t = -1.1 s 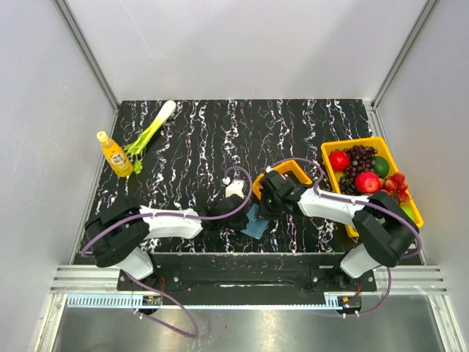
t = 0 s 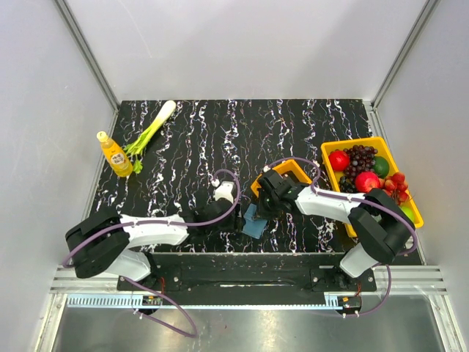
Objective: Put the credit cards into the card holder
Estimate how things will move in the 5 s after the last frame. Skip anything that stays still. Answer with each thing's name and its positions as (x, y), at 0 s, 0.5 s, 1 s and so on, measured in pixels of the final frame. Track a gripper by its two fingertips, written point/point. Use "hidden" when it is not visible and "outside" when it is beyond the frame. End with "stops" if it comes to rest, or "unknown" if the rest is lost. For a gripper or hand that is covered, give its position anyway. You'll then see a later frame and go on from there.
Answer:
left gripper: (241, 230)/(244, 217) (243, 226)/(247, 216) (245, 223)/(250, 216) stops

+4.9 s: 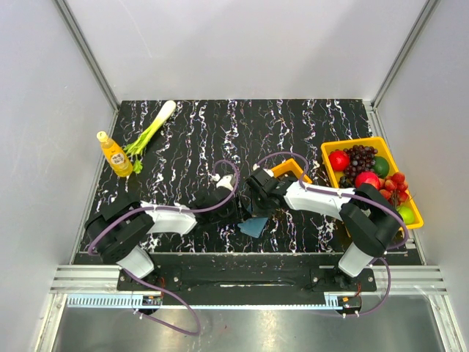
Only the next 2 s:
left gripper: (245, 221)/(251, 216) (242, 222)/(247, 216) (238, 222)/(243, 214) (224, 214)/(223, 199) (216, 200)/(214, 185)
right gripper: (251, 215)/(256, 217) (251, 215)/(256, 217) (249, 211)/(255, 213) (261, 188)/(268, 194) (277, 176)/(287, 185)

